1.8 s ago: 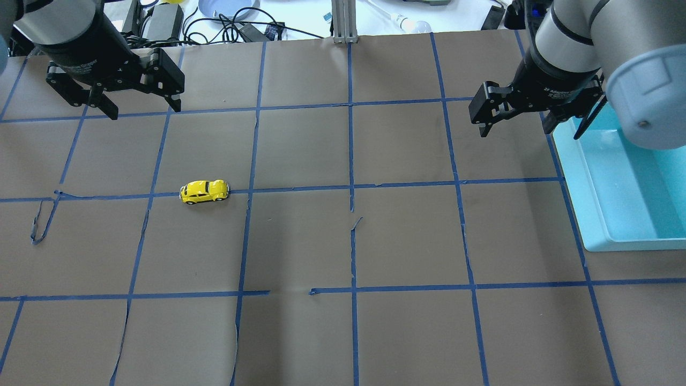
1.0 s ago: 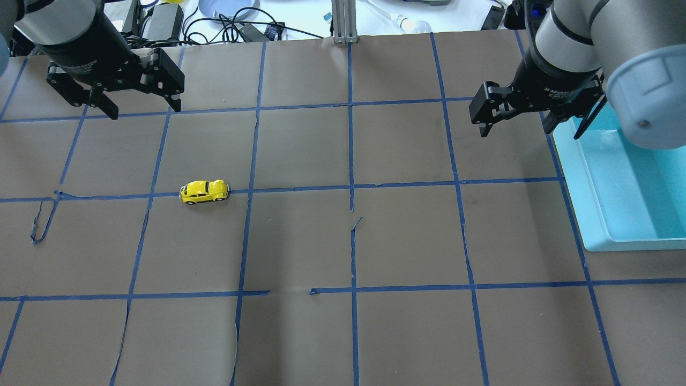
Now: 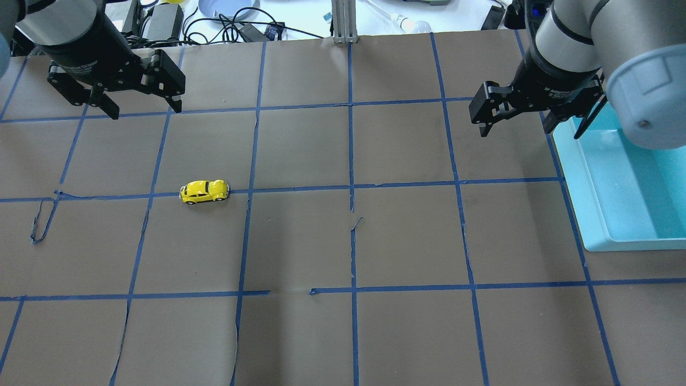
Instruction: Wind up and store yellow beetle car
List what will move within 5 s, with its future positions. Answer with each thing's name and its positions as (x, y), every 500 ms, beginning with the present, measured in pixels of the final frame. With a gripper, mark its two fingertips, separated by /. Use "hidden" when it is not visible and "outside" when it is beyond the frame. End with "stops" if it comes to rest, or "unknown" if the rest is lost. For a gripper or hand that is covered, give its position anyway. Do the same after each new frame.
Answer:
robot's left gripper: (120, 115)/(178, 108) (121, 115)/(178, 108) (120, 115)/(177, 108) (120, 113)/(176, 110) (126, 111)/(177, 123) (163, 126)/(184, 159) (184, 144)/(184, 176) (197, 155)/(194, 190) (198, 164)/(196, 197) (203, 175)/(200, 202) (203, 183)/(201, 198)

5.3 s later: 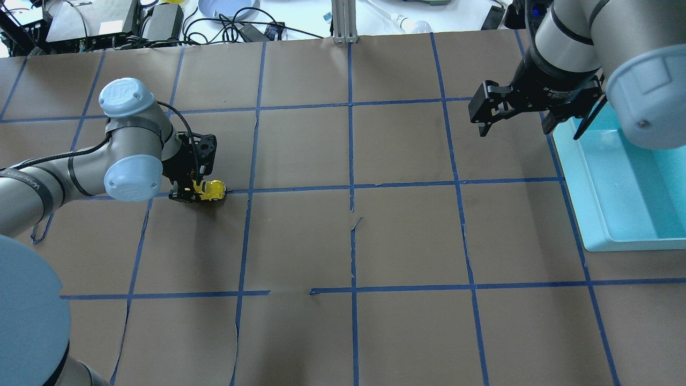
yellow beetle toy car: (202, 192) (185, 192) (178, 192) (171, 193) (179, 191) (210, 188) (240, 184) (296, 176) (355, 168) (413, 160) (422, 159)
robot's left gripper: (201, 183)/(198, 199) (184, 184)/(182, 200) (173, 186)/(171, 201) (170, 187)/(169, 202) (166, 187)/(165, 202) (164, 178)/(162, 207) (162, 174)/(159, 206) (161, 173)/(159, 204) (160, 161)/(168, 192) (174, 122)/(202, 146) (147, 98)/(195, 106)
robot's right gripper: (484, 131)/(542, 129) (484, 131)/(542, 129) (484, 131)/(542, 129) (485, 131)/(543, 129) (485, 131)/(543, 129) (485, 131)/(543, 129) (485, 131)/(543, 128) (485, 129)/(543, 127) (487, 127)/(545, 124) (488, 130)/(540, 123) (478, 129)/(507, 100)

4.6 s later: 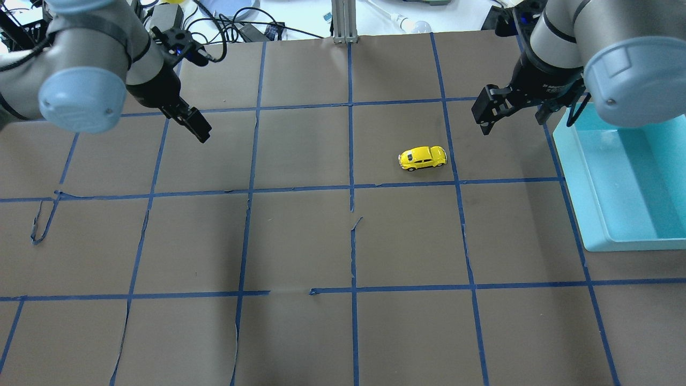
yellow beetle toy car: (422, 159) (422, 159) (422, 159) (422, 159) (422, 159) (422, 159) (425, 151) (469, 126) (536, 91) (607, 109) (626, 143)
robot's left gripper: (173, 117)/(204, 138) (141, 96)/(191, 102) (129, 100)/(185, 94) (130, 104)/(187, 96) (129, 104)/(186, 96) (131, 106)/(188, 98) (131, 107)/(187, 99) stops
robot's right gripper: (486, 129)/(537, 119) (476, 131)/(500, 99) (455, 145)/(458, 110) (429, 161)/(423, 128) (424, 168)/(417, 136) (425, 179)/(419, 148) (423, 169)/(420, 154) (448, 124)/(445, 107) (551, 91)/(550, 72) (641, 119)/(634, 100) (632, 154)/(625, 136)

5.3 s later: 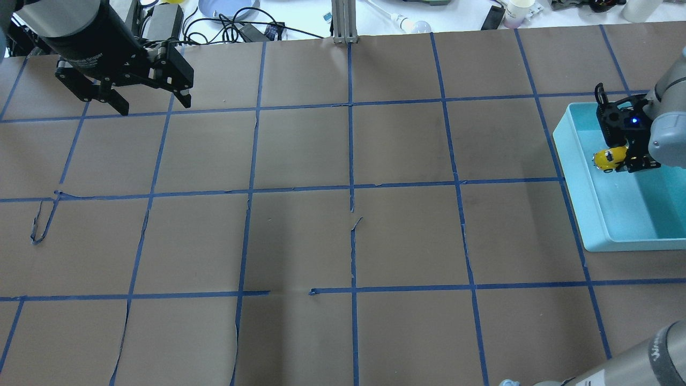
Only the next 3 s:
yellow beetle toy car: (615, 159) (611, 167) (612, 174) stops
robot's right gripper: (623, 166)/(617, 149) (619, 175)/(612, 157) (638, 163)/(627, 127) (662, 125)/(658, 82) (612, 103)/(635, 66) (540, 93)/(590, 77) (494, 100)/(550, 99)

